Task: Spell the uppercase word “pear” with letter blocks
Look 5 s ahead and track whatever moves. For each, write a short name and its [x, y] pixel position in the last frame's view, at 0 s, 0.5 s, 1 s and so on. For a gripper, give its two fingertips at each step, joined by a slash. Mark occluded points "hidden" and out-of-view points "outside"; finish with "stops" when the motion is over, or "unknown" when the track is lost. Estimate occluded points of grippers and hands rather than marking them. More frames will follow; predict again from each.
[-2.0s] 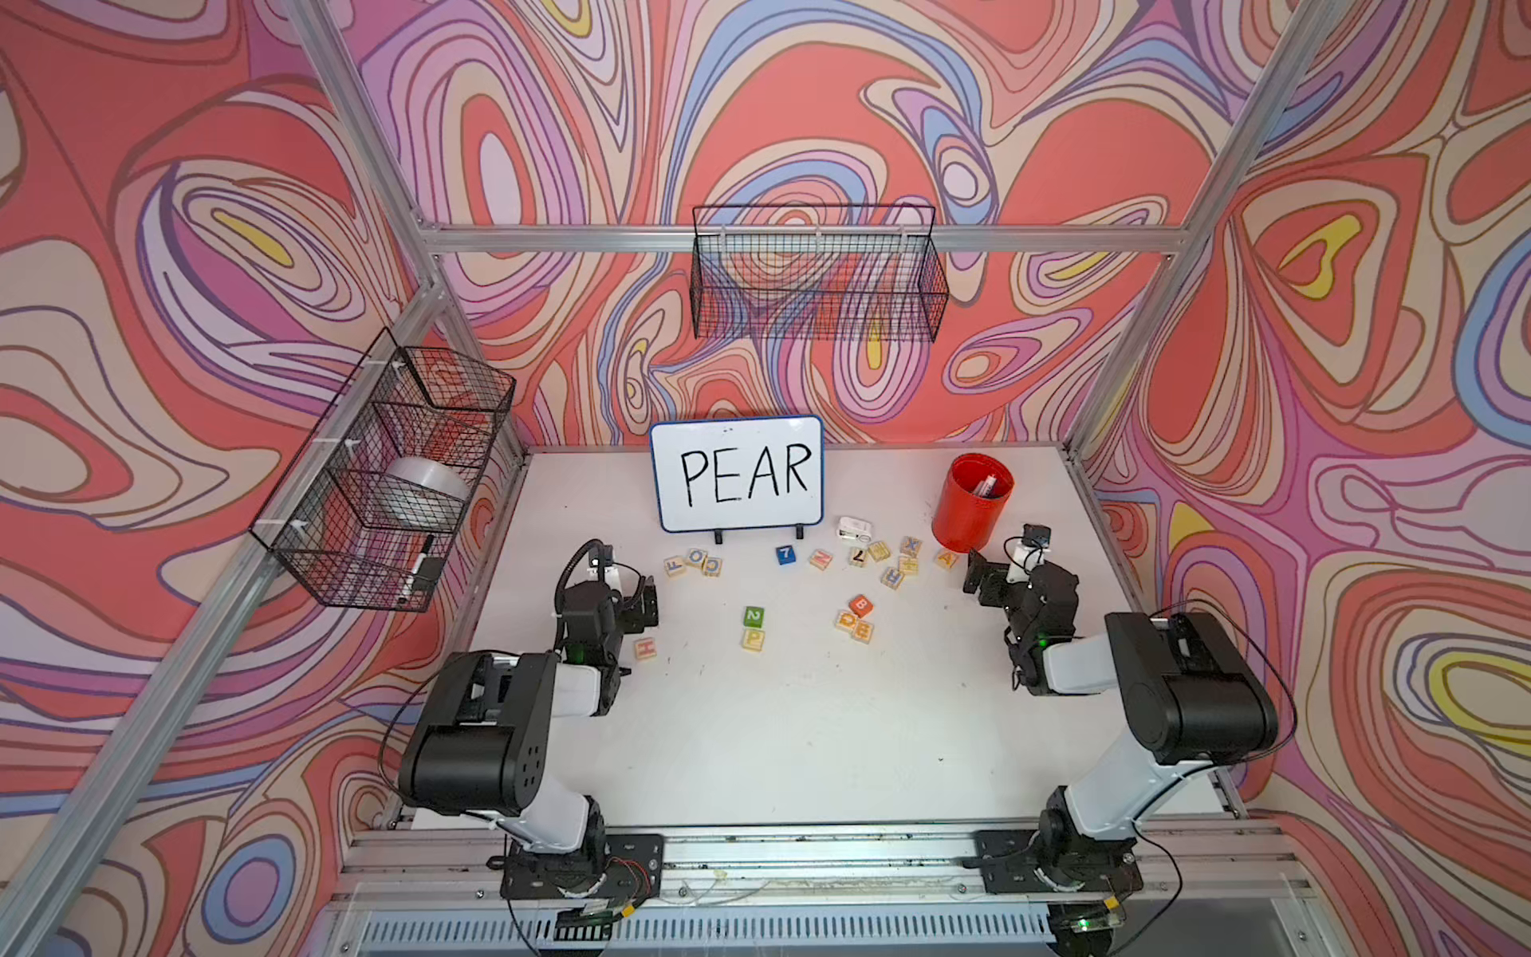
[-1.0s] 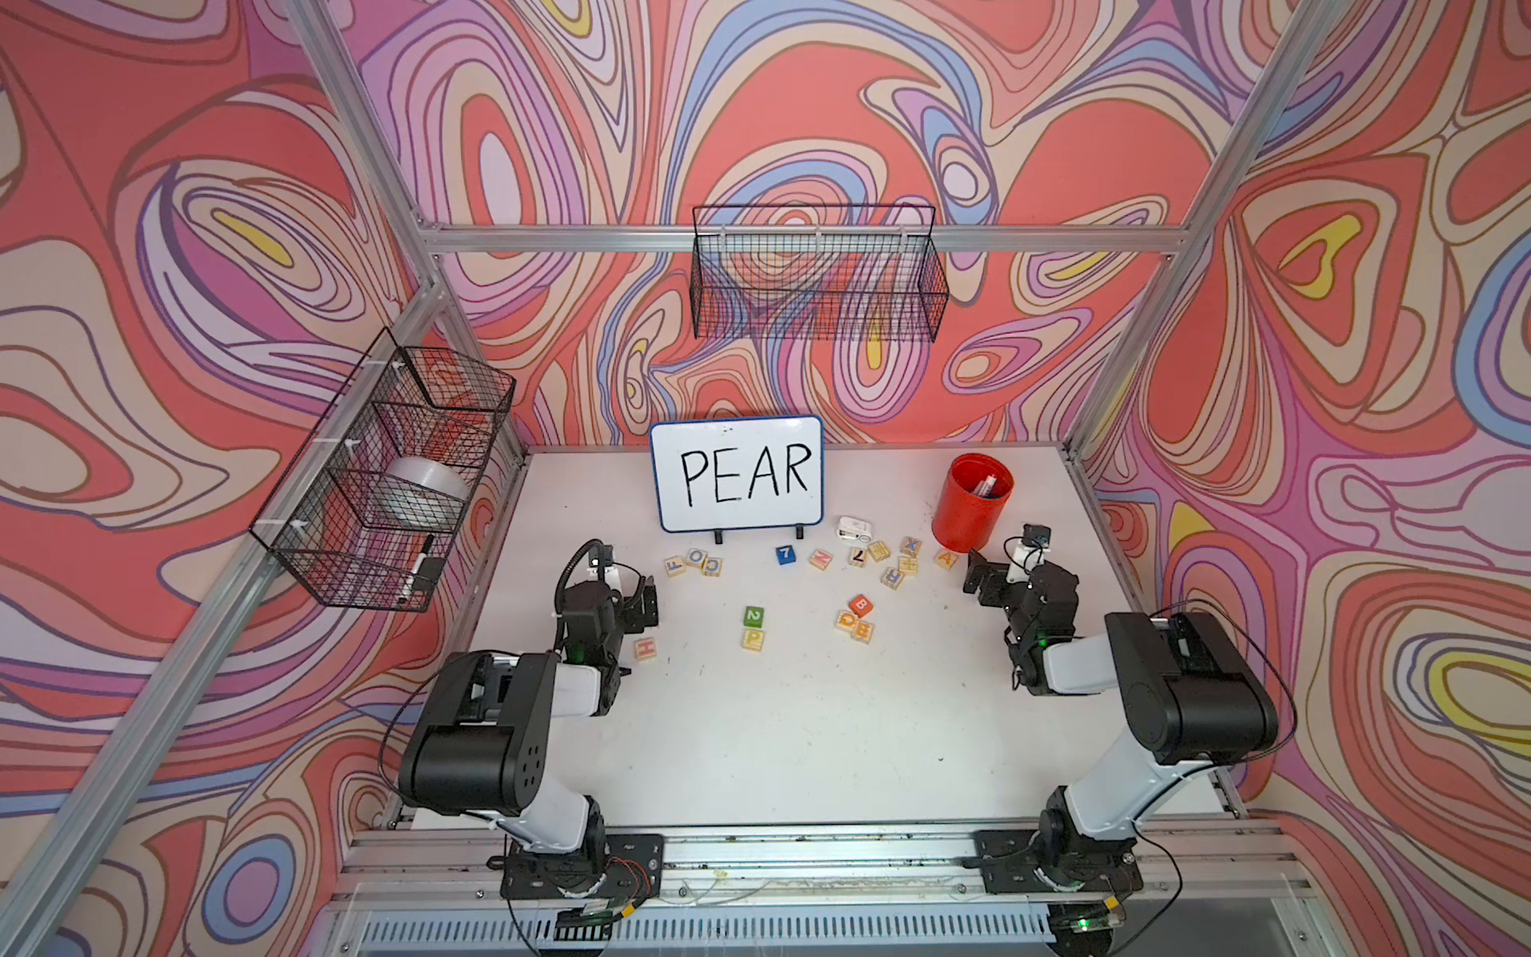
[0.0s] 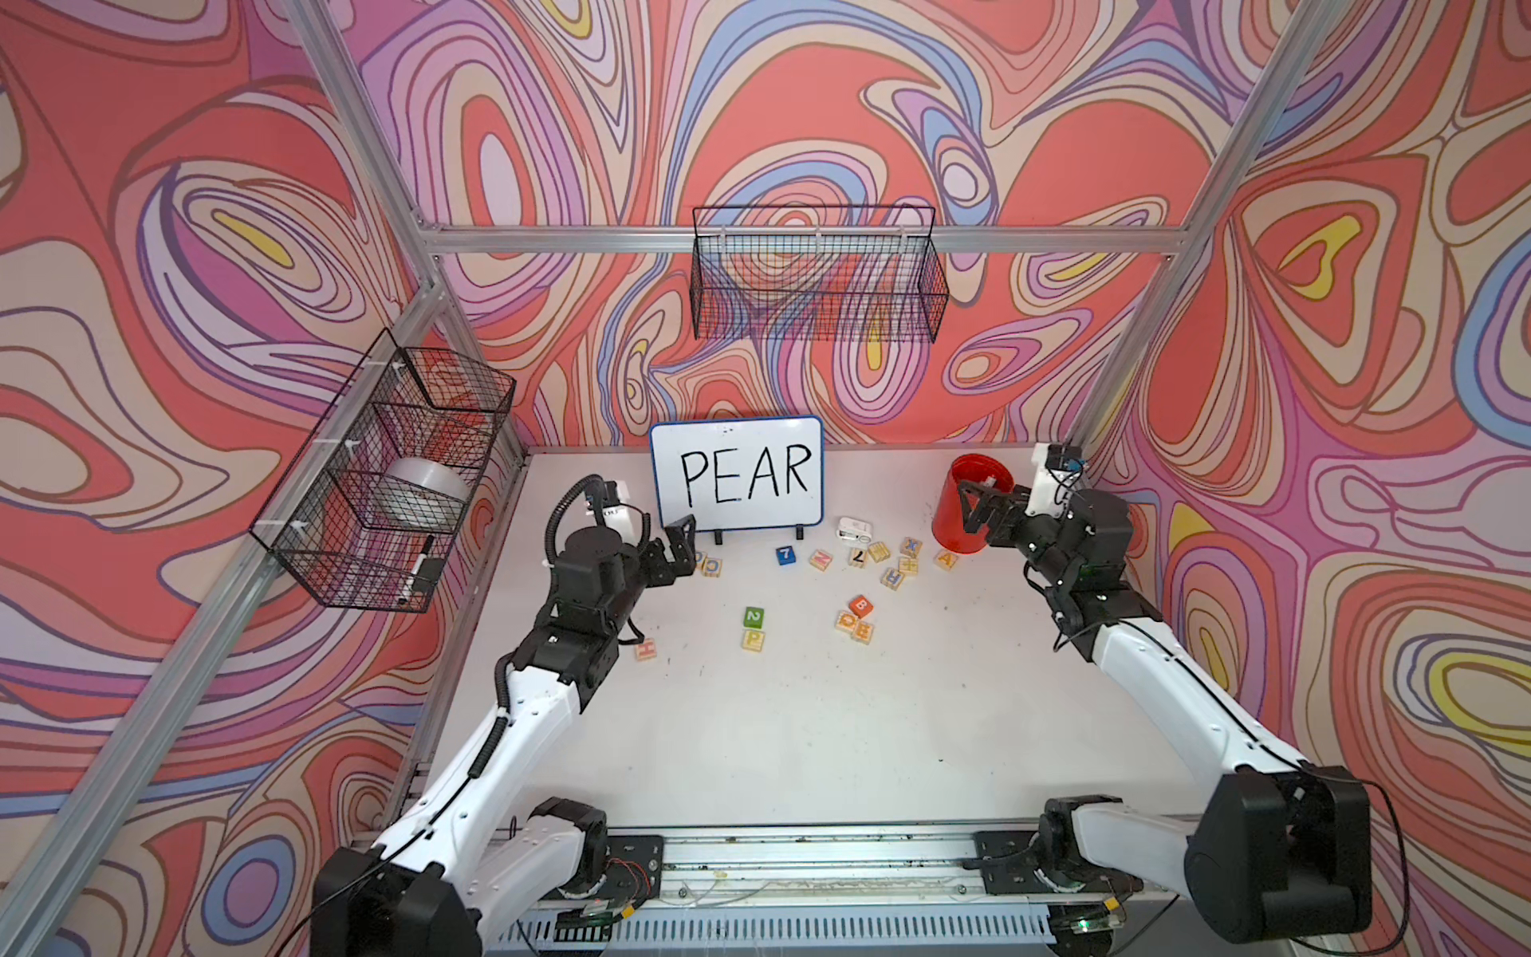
yellow letter P block: [751, 639] [751, 639] [751, 639] hidden hidden hidden hidden hidden hidden hidden [746, 699]
robot's left gripper: [630, 530]/[690, 522] [738, 672]/[793, 659] [736, 680]/[788, 660] [719, 638]/[779, 637] [736, 646]/[777, 652] [747, 643]/[773, 648] [751, 643]/[766, 645] [736, 683]/[750, 684] [738, 704]/[753, 704] [732, 698]/[767, 697] [785, 627]/[828, 633]
robot's right gripper: [958, 485]/[1009, 488] [840, 605]/[878, 618] [840, 593]/[880, 613] [877, 572]/[935, 586] [907, 593]/[968, 607] [909, 594]/[970, 608] [907, 597]/[968, 611] [902, 597]/[963, 610] [895, 594]/[955, 606] [894, 595]/[955, 606] [925, 585]/[989, 601]

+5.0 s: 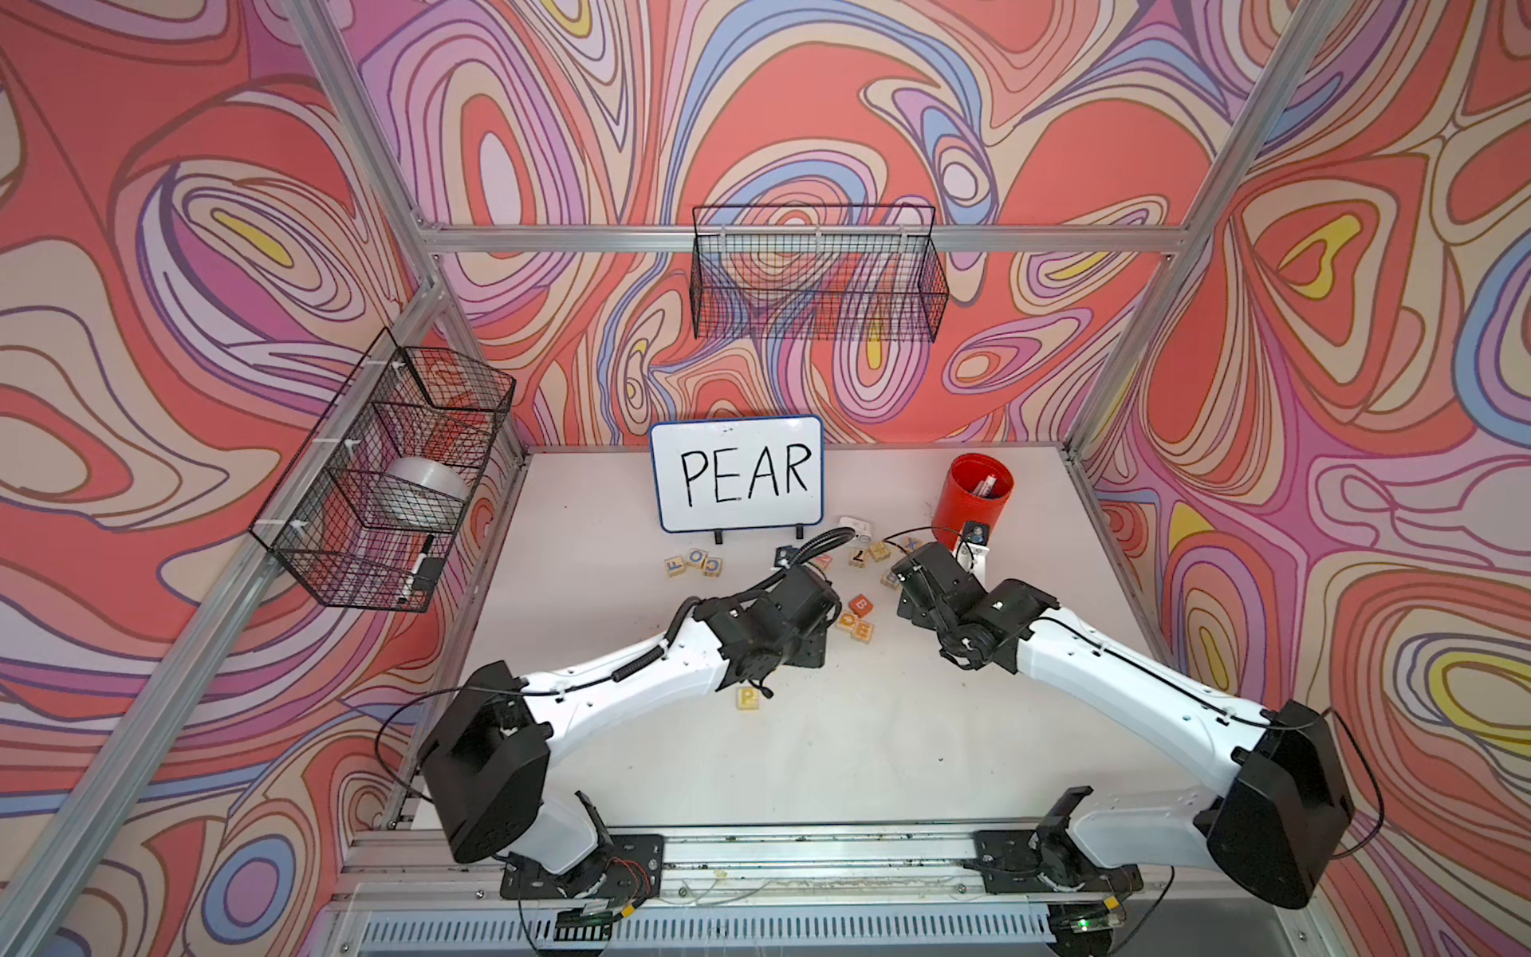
robot's left gripper: [777, 631]/[820, 636] [851, 632]/[890, 646] [854, 642]/[892, 656] [857, 632]/[894, 645] [858, 626]/[892, 643] [867, 621]/[897, 642] [868, 626]/[894, 642] [865, 640]/[894, 655] [866, 630]/[898, 647] [871, 627]/[896, 639] [872, 630]/[885, 635]
robot's right gripper: [919, 587]/[983, 602] [997, 565]/[1066, 592] [993, 557]/[1063, 581] [1003, 554]/[1073, 580] [1003, 557]/[1073, 583] [1006, 561]/[1075, 589] [1008, 563]/[1077, 592] [1008, 566]/[1077, 594] [1008, 566]/[1077, 595] [997, 567]/[1067, 590] [950, 581]/[1013, 586]

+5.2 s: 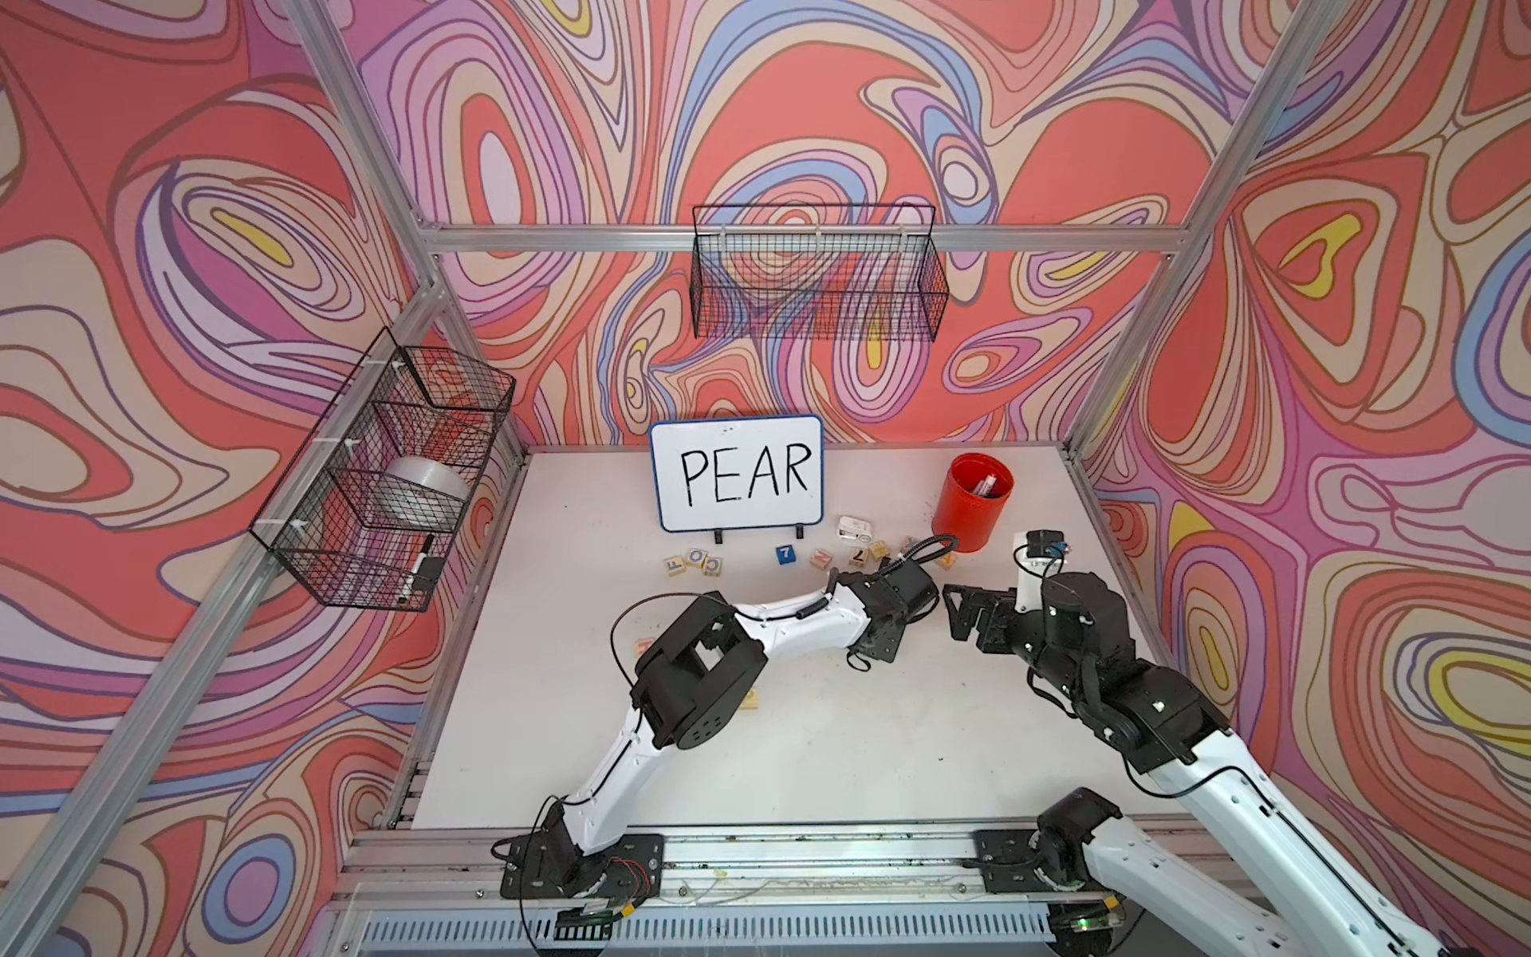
robot's left gripper: [861, 635]/[873, 640] [798, 665]/[812, 668] [773, 696]/[786, 696] [766, 697]/[781, 697] [764, 698]/[782, 697] [764, 690]/[787, 689] [744, 634]/[794, 634] [689, 624]/[757, 622] [663, 631]/[731, 624] [646, 638]/[714, 627] [672, 638]/[738, 633]
robot's right gripper: [946, 589]/[1007, 591] [917, 574]/[969, 577] [905, 577]/[953, 581] [908, 574]/[957, 580] [909, 575]/[959, 581] [910, 576]/[962, 582] [936, 573]/[994, 591] [928, 579]/[986, 599] [918, 580]/[975, 599] [912, 578]/[969, 596] [931, 565]/[986, 587]

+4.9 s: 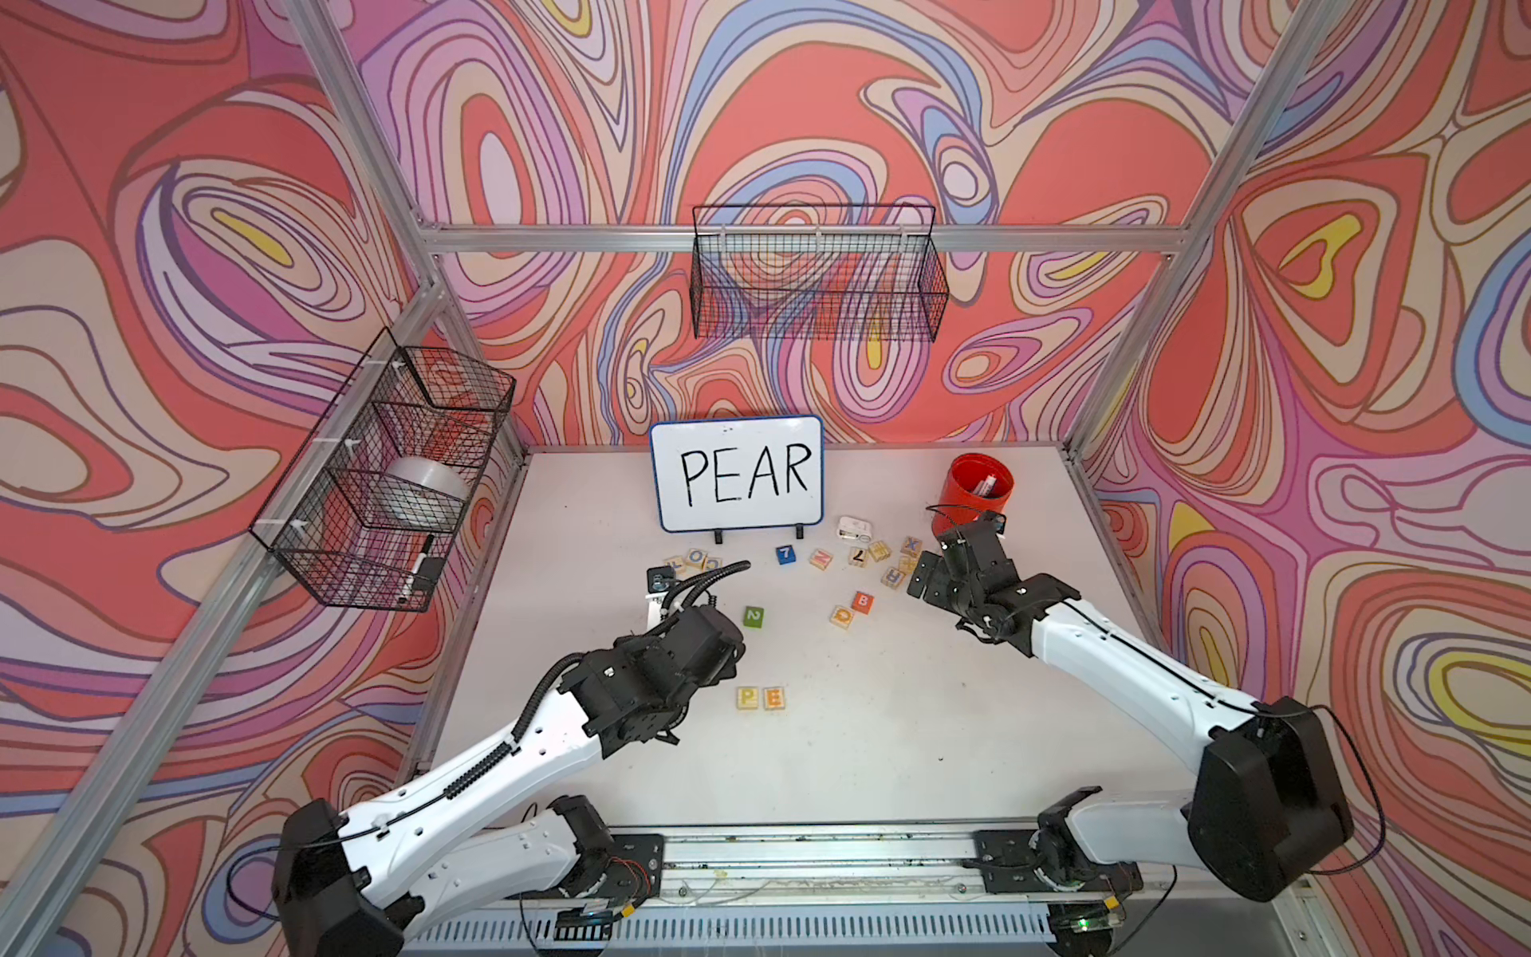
robot's left gripper: [650, 642]/[718, 632] [724, 621]/[787, 621] [728, 606]/[792, 605] [723, 603]/[787, 601] [720, 605]/[784, 602] [715, 608]/[779, 606] [711, 614]/[775, 610] [685, 643]/[750, 634] [669, 654]/[734, 642] [658, 661]/[724, 649] [658, 661]/[723, 649]
robot's right gripper: [920, 572]/[977, 592] [942, 561]/[991, 584] [934, 575]/[976, 595] [932, 557]/[969, 575] [936, 553]/[960, 566] [944, 564]/[960, 572] [933, 570]/[949, 578] [846, 657]/[864, 656] [809, 693]/[827, 689] [795, 698]/[813, 694] [786, 695]/[804, 691]

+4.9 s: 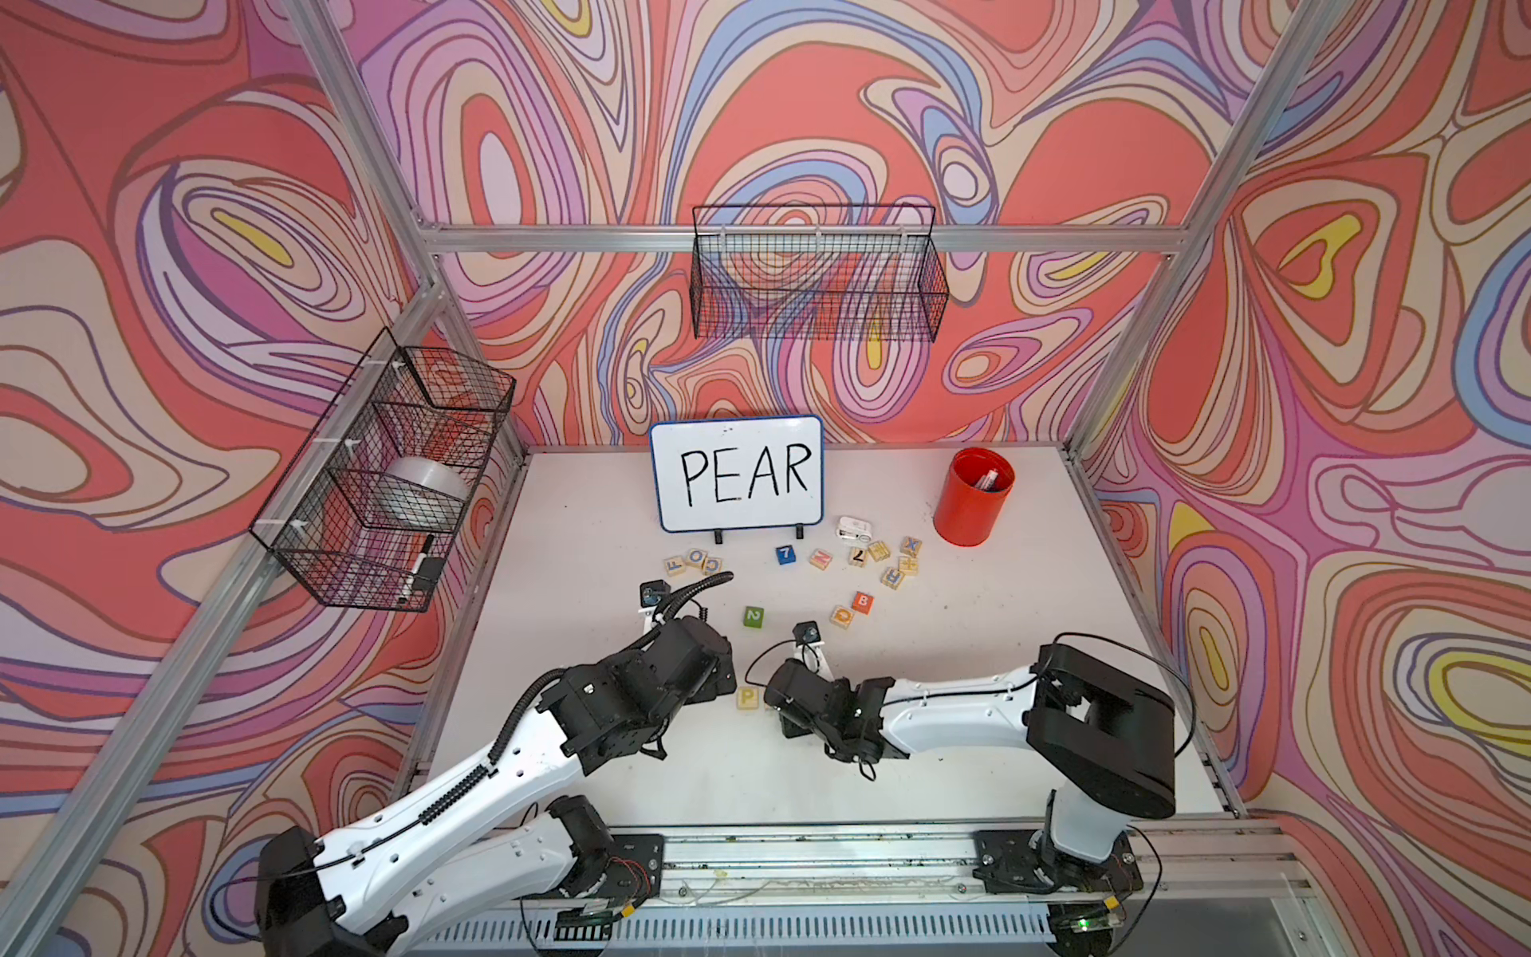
robot's left gripper: [658, 661]/[724, 649] [658, 661]/[723, 650] [656, 663]/[722, 651] [648, 663]/[715, 650] [632, 661]/[699, 646] [650, 654]/[714, 639] [709, 627]/[769, 621] [707, 618]/[768, 611] [684, 627]/[746, 617] [670, 636]/[732, 624] [662, 638]/[725, 625]
robot's right gripper: [786, 694]/[804, 690] [788, 695]/[807, 691] [788, 695]/[811, 690] [794, 671]/[826, 666] [833, 604]/[887, 604] [910, 571]/[963, 586] [923, 597]/[974, 616] [936, 603]/[987, 625] [898, 605]/[947, 618] [875, 586]/[918, 595] [866, 570]/[907, 576]

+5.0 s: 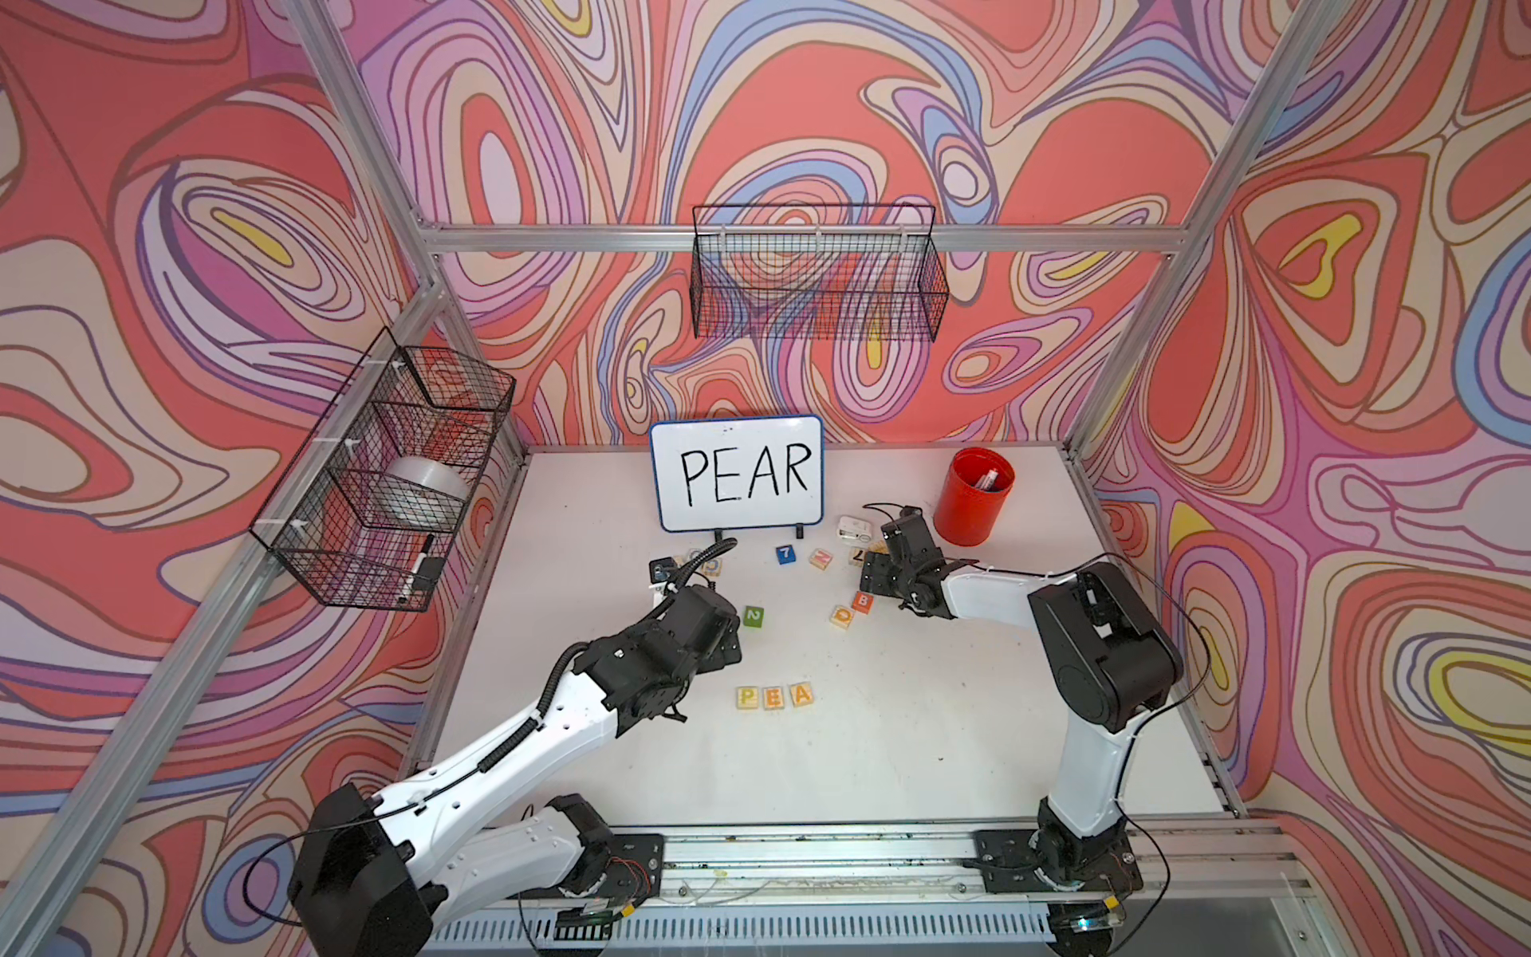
robot's left gripper: [662, 638]/[725, 625] [658, 639]/[722, 625] [655, 639]/[719, 623] [651, 642]/[715, 625] [647, 647]/[711, 630] [645, 649]/[709, 631] [638, 651]/[702, 633] [637, 651]/[702, 633] [642, 650]/[707, 633] [733, 651]/[790, 648] [798, 614]/[852, 618]
robot's right gripper: [866, 570]/[907, 576] [862, 568]/[898, 568] [864, 580]/[897, 583] [854, 584]/[884, 589] [844, 582]/[877, 584] [860, 564]/[895, 557] [850, 568]/[883, 559] [853, 572]/[885, 563] [858, 579]/[887, 574] stops

